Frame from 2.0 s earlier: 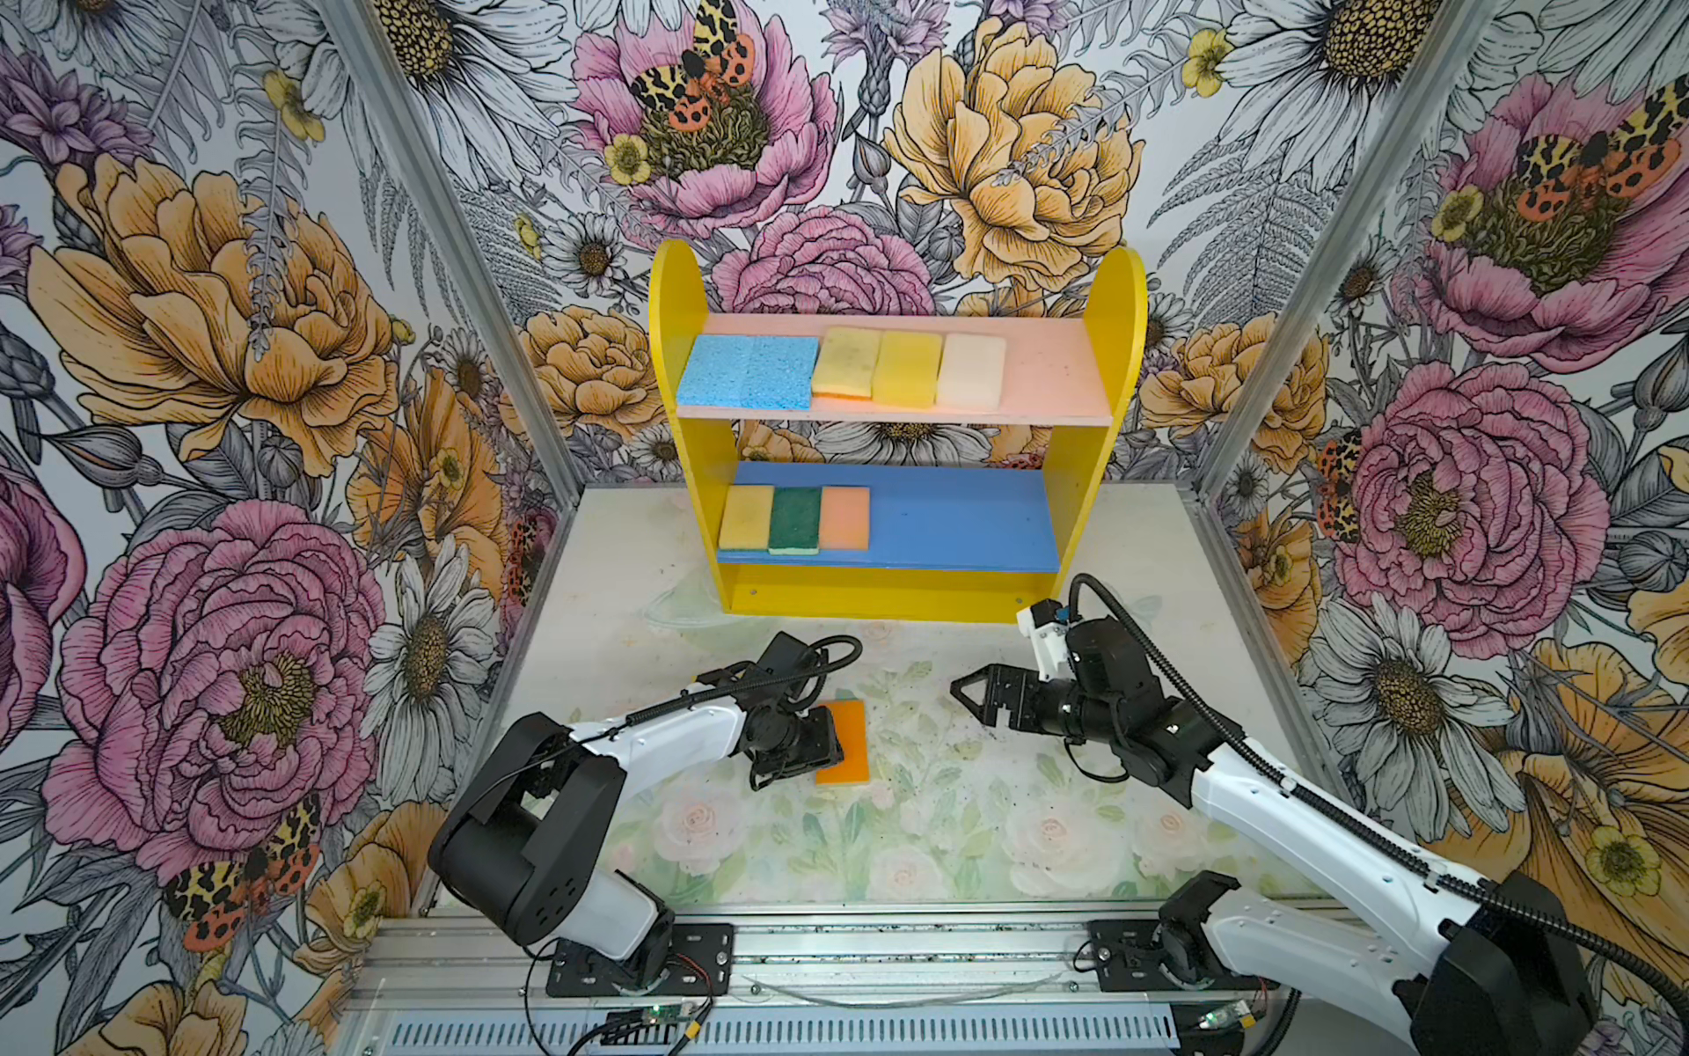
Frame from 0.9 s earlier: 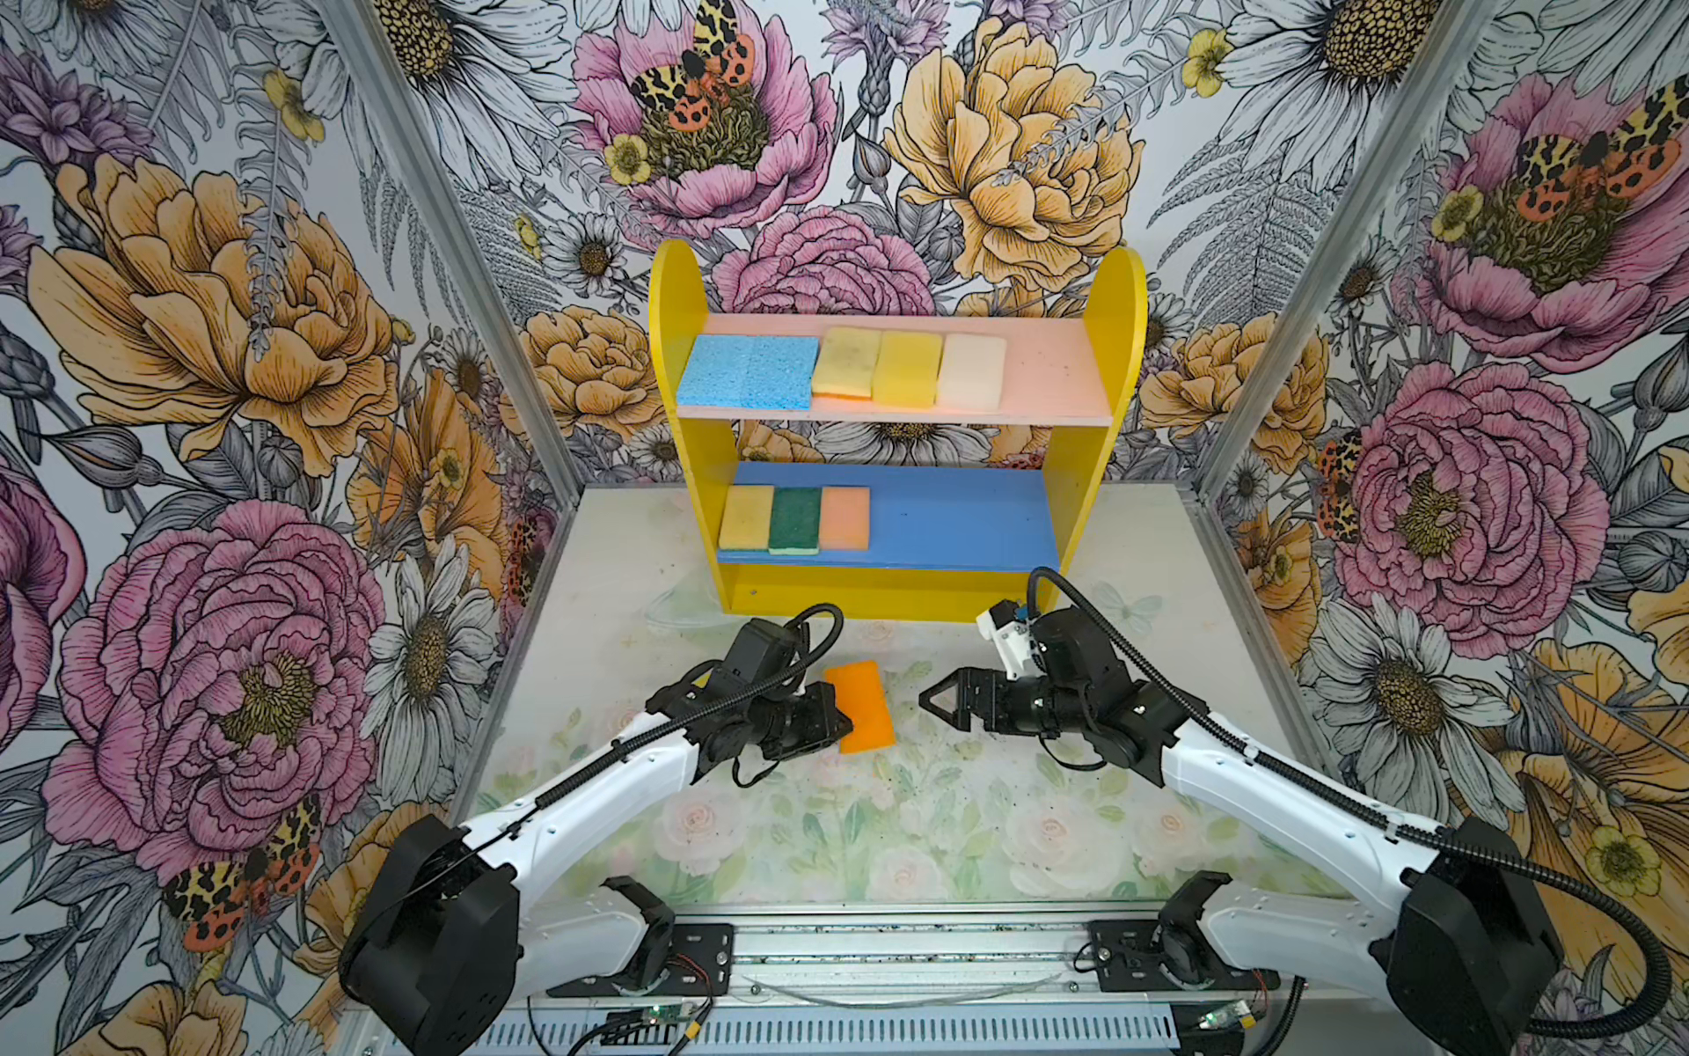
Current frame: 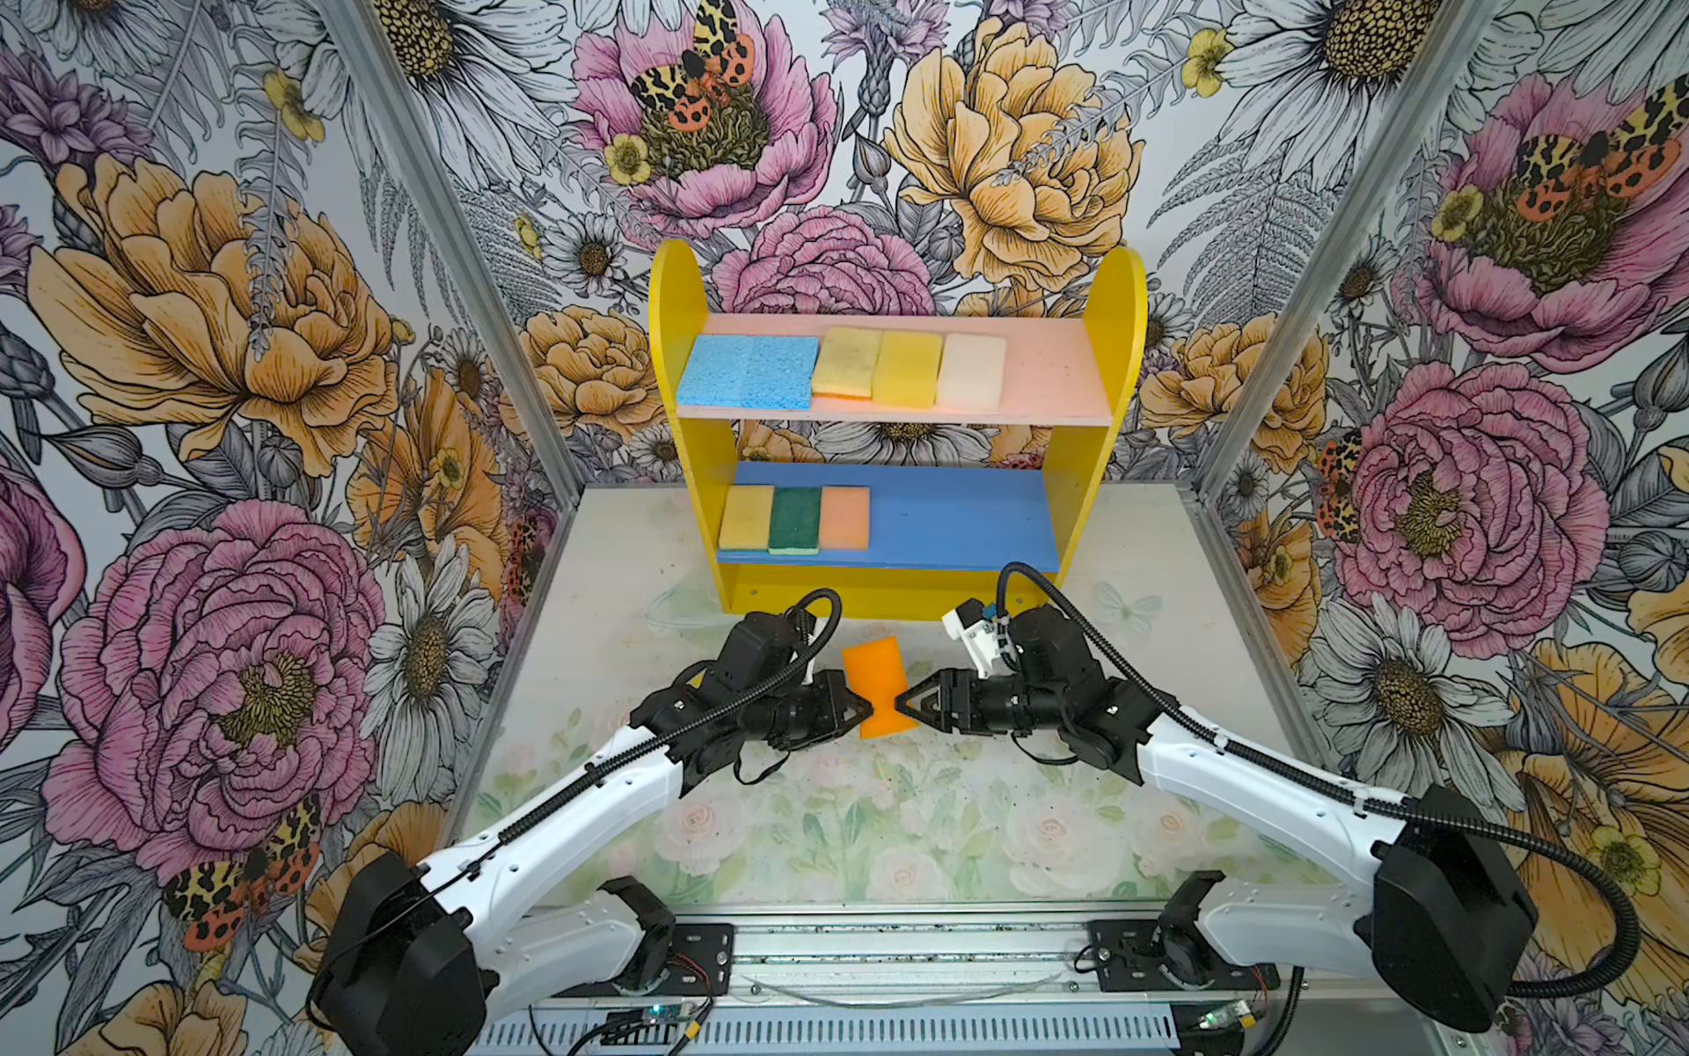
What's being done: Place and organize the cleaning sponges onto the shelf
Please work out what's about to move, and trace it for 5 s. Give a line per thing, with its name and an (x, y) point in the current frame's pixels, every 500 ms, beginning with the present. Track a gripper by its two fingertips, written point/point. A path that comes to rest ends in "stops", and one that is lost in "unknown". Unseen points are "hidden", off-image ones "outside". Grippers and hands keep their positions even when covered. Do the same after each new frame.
orange sponge: (879, 686) (879, 683) (883, 656) (894, 595) (905, 533) (900, 520) (902, 511) (898, 520) stops
robot's left gripper: (870, 711)/(870, 711) (872, 708)/(872, 708) (840, 701)/(872, 685) (738, 692)/(793, 665) (682, 691)/(741, 660) stops
robot's right gripper: (896, 704)/(920, 707) (895, 697)/(902, 698) (896, 695)/(901, 696) (914, 639)/(919, 641) (915, 549)/(921, 552) (911, 531)/(917, 533) (912, 520)/(918, 523) (906, 530)/(912, 534) (904, 525)/(911, 529) (898, 525)/(916, 536) (899, 529)/(922, 542)

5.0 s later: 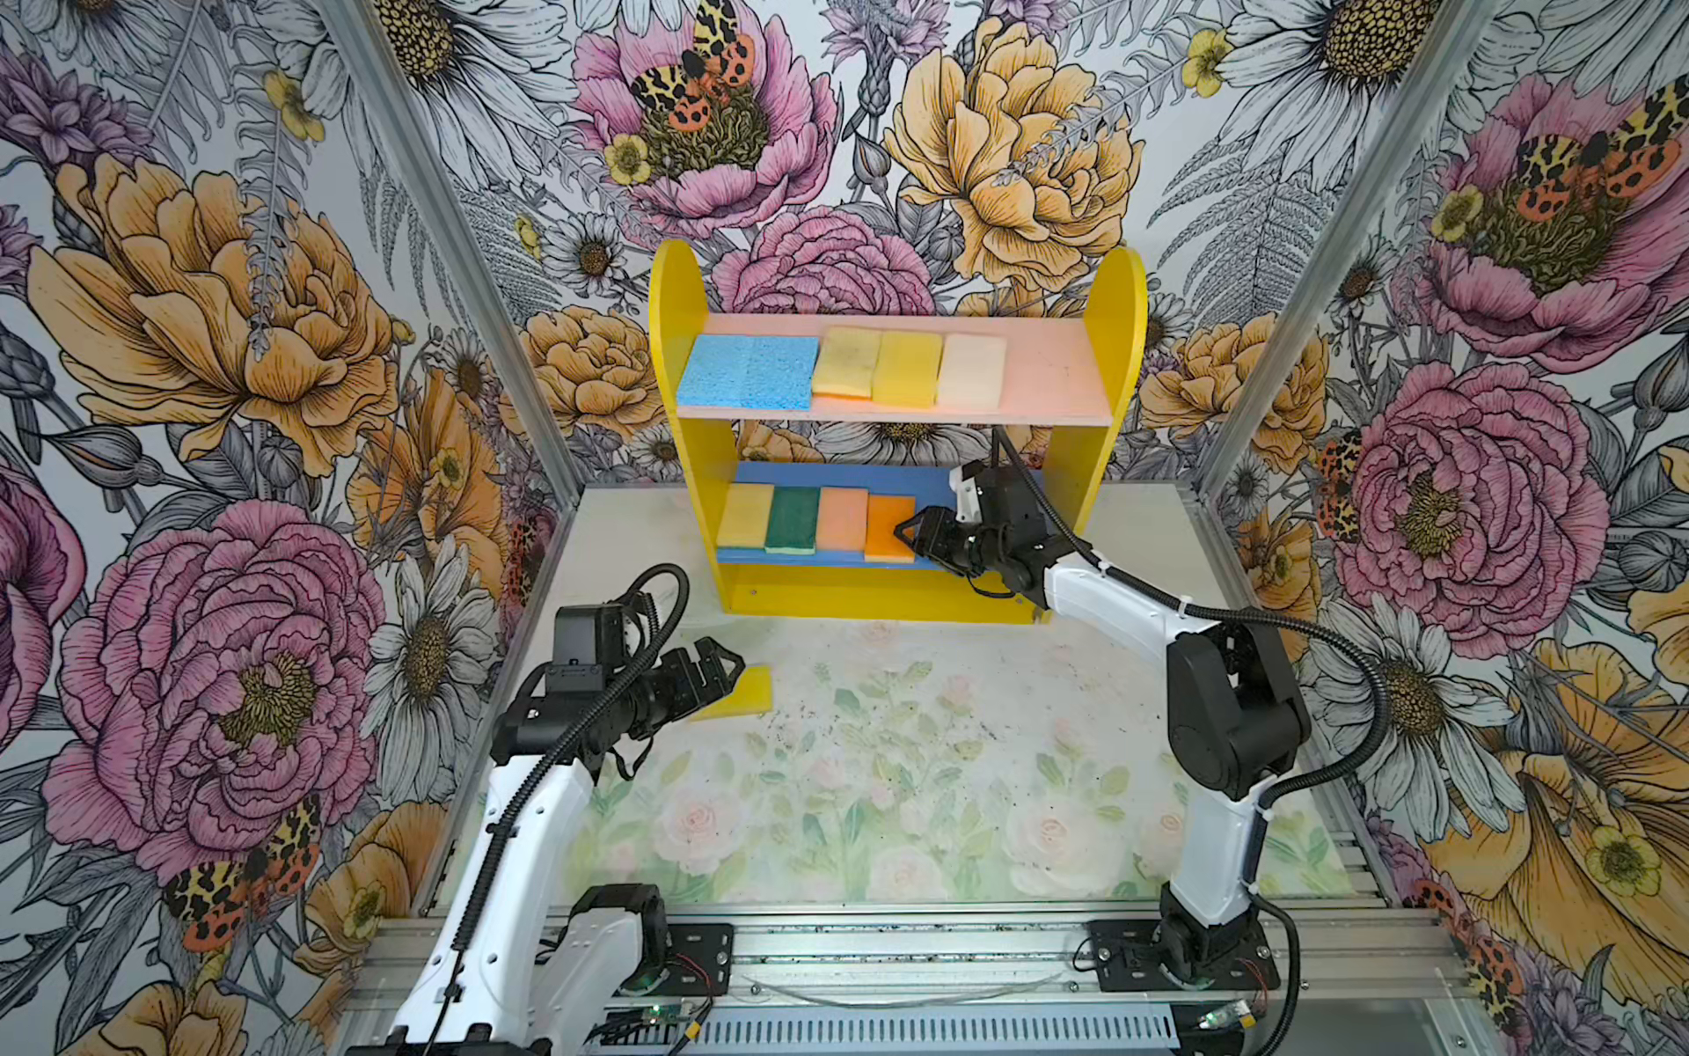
bright yellow sponge: (728, 692) (728, 692) (728, 692) (728, 692) (728, 692) (728, 692) (747, 693) hidden hidden hidden (895, 726)
robot's left gripper: (686, 695)/(742, 664) (687, 695)/(743, 664) (689, 692)/(746, 663) (691, 697)/(748, 667) (677, 728)/(734, 688) (669, 710)/(726, 674) (698, 685)/(754, 656) (824, 756)/(888, 742) (823, 754)/(887, 739) (812, 724)/(865, 717) (869, 748)/(905, 744)
robot's right gripper: (899, 529)/(922, 542) (901, 527)/(925, 540) (883, 570)/(910, 580) (925, 718)/(957, 729) (932, 717)/(961, 728) (947, 725)/(974, 738) (949, 720)/(976, 732) (955, 721)/(982, 734) (956, 727)/(984, 741) (935, 736)/(962, 750) (928, 736)/(954, 751)

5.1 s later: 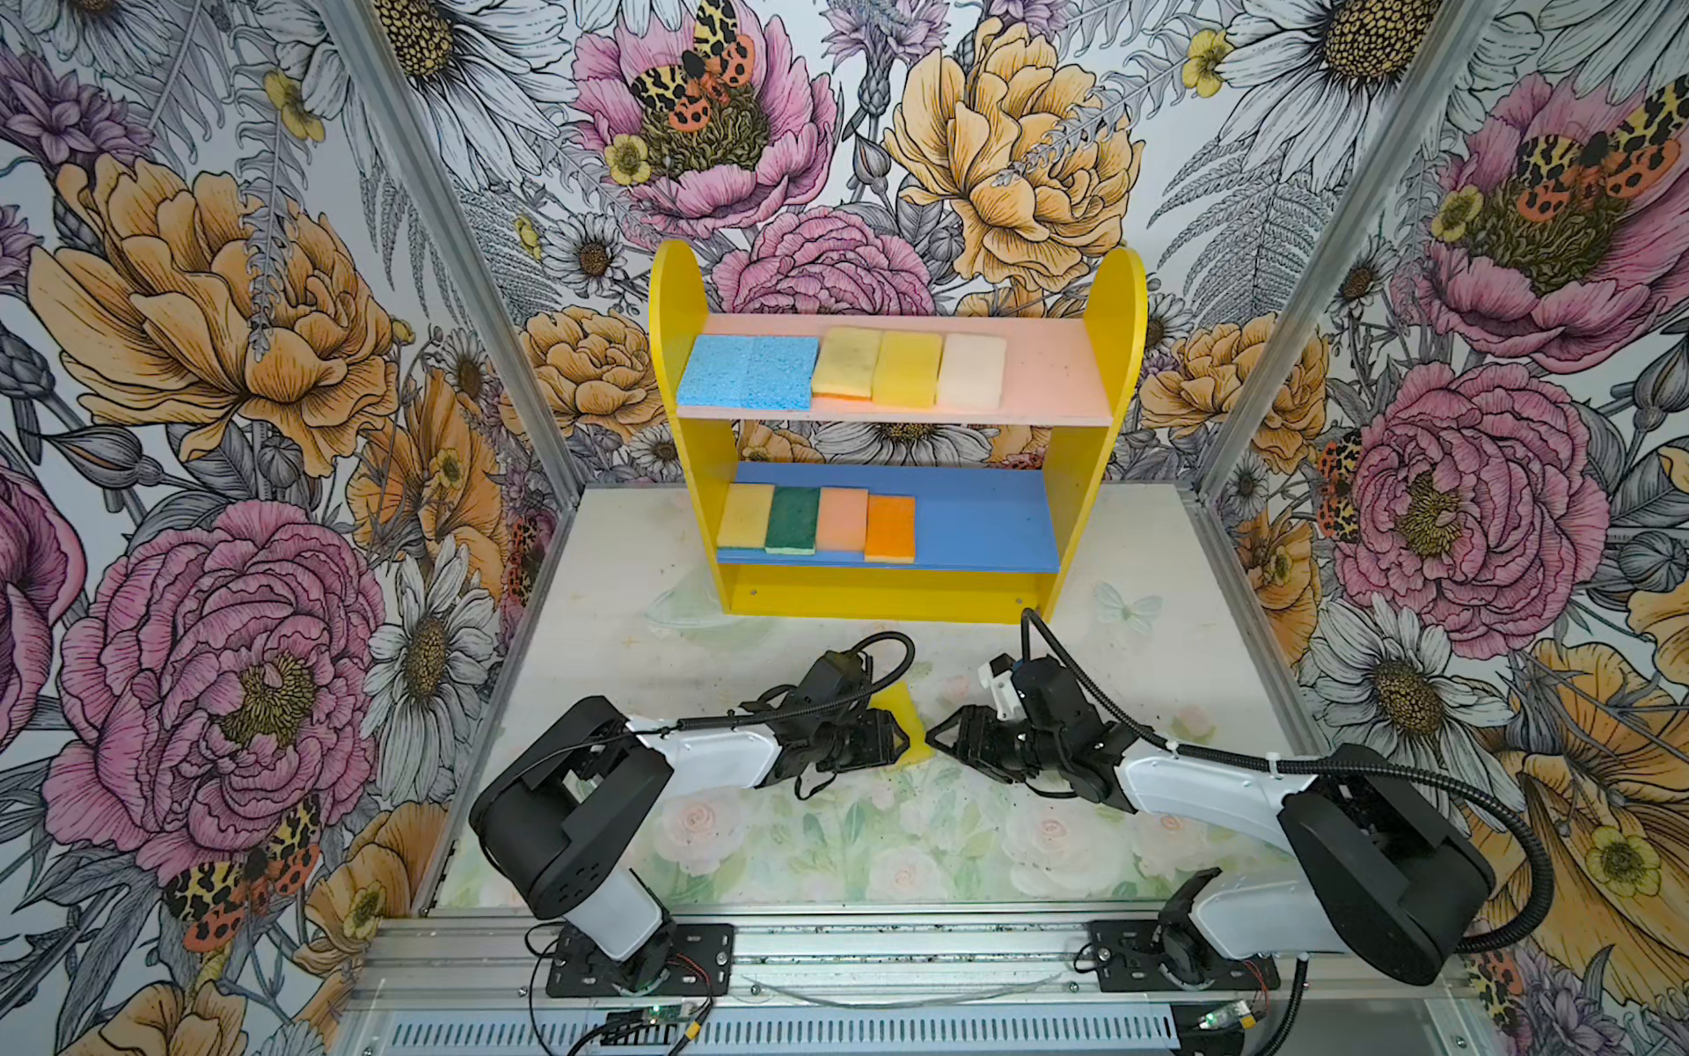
bright yellow sponge: (895, 726) (886, 715) (877, 704) (870, 697) (864, 694) (860, 692) (859, 692) (858, 692) (866, 686) (908, 583) (934, 534)
robot's left gripper: (878, 750)/(908, 745) (899, 743)/(899, 743) (872, 748)/(872, 748) (862, 721)/(862, 721) (860, 722)/(860, 722) (857, 723)/(857, 723) (854, 723)/(854, 723) (854, 722)/(854, 722) (812, 714)/(848, 701) (702, 659)/(762, 642) (664, 683)/(723, 655)
robot's right gripper: (927, 738)/(953, 752) (923, 737)/(949, 752) (922, 710)/(948, 722) (908, 695)/(929, 705) (893, 701)/(912, 708) (886, 704)/(903, 710) (885, 703)/(904, 710) (886, 711)/(895, 714) (892, 706)/(895, 707) (928, 610)/(931, 612) (956, 541)/(960, 543)

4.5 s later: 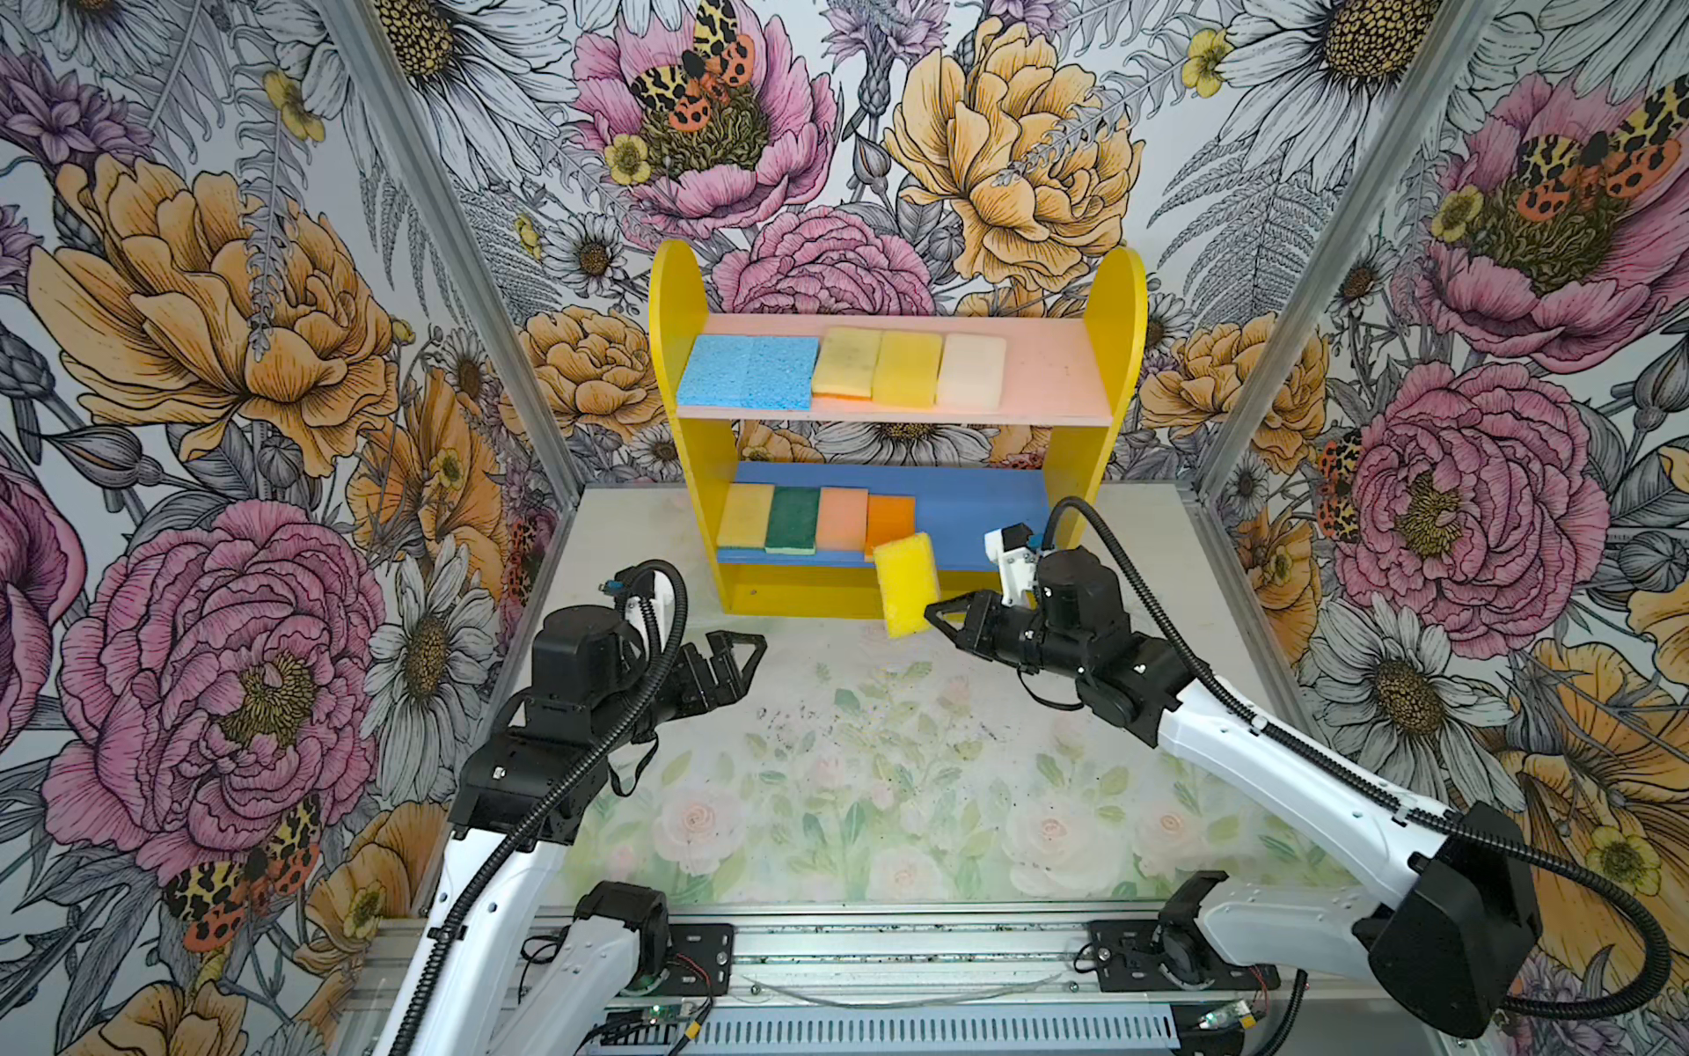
bright yellow sponge: (908, 583) (934, 534) (948, 505) (943, 509) (940, 516) stops
robot's left gripper: (702, 659)/(762, 642) (664, 683)/(723, 655) (670, 679)/(728, 651) stops
robot's right gripper: (928, 610)/(931, 612) (956, 541)/(960, 543) (959, 525)/(963, 527) (948, 531)/(953, 533) (948, 533)/(955, 536) (939, 532)/(961, 545) stops

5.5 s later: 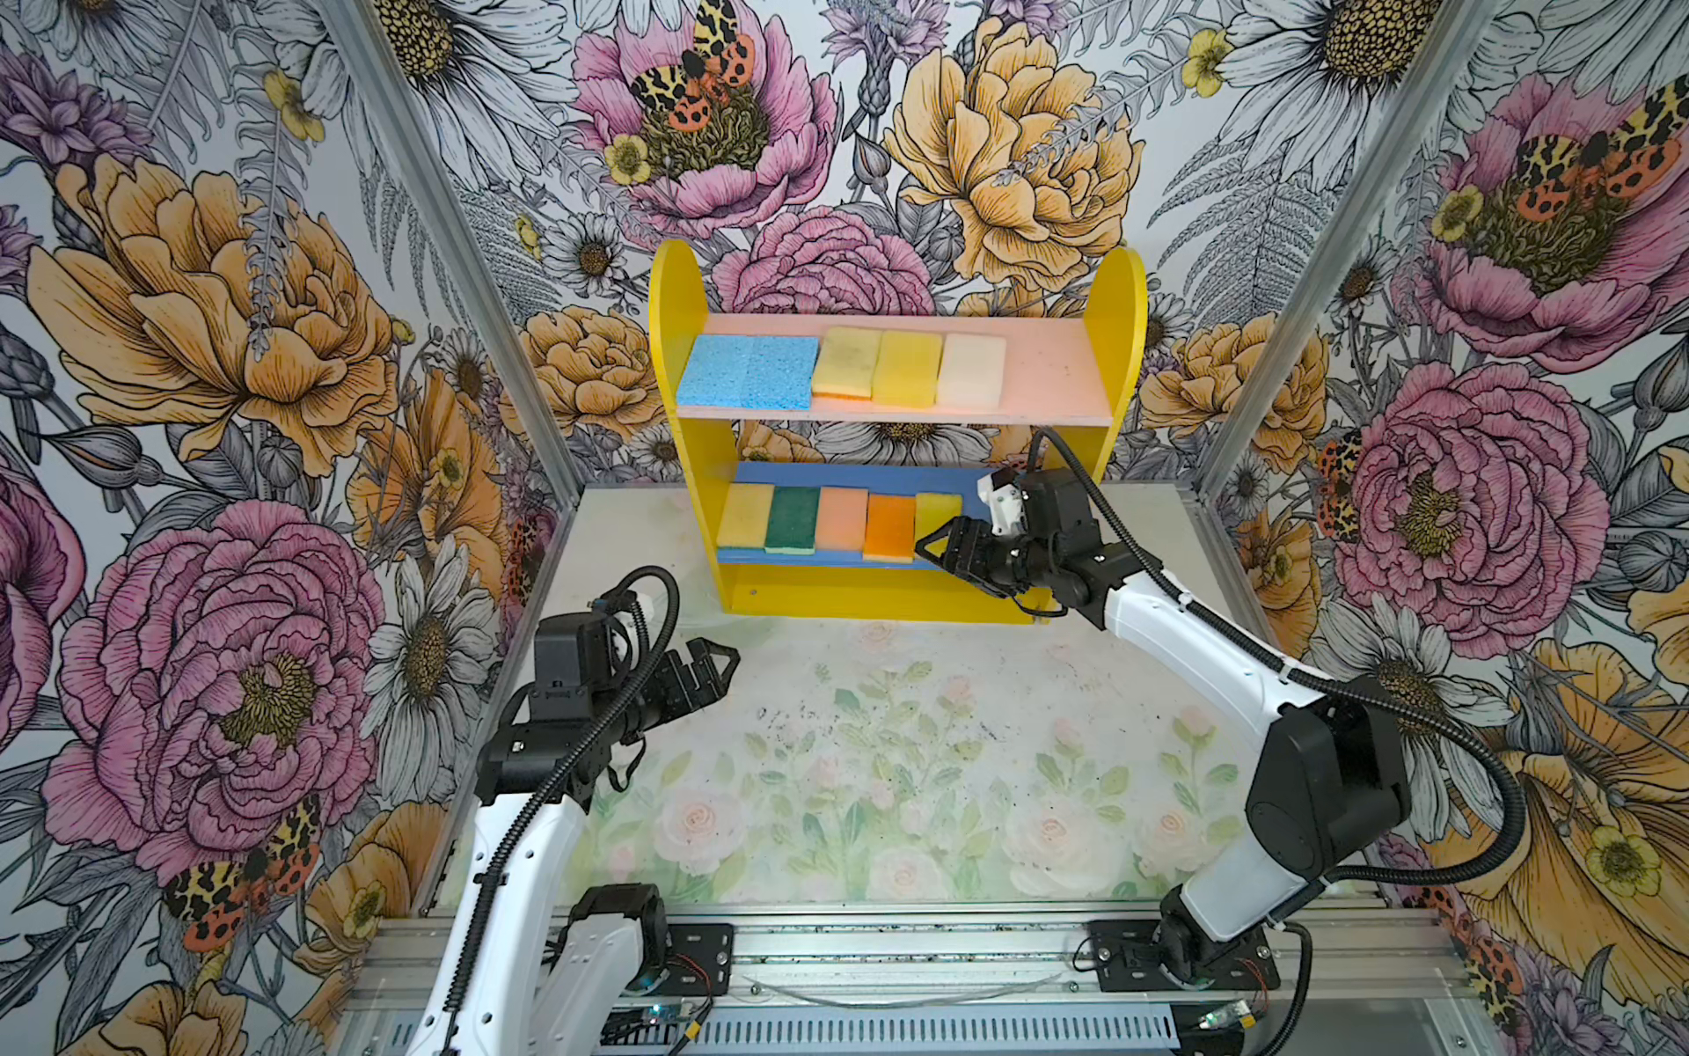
robot's left gripper: (679, 682)/(737, 656) (680, 683)/(737, 657) (687, 685)/(745, 660) (721, 694)/(779, 678) (695, 675)/(758, 665) (647, 623)/(714, 607) (618, 626)/(683, 611) (630, 615)/(693, 606) stops
robot's right gripper: (917, 547)/(949, 565) (938, 598)/(976, 608) (1001, 628)/(1056, 635) (1048, 618)/(1116, 627) (1086, 603)/(1164, 608) stops

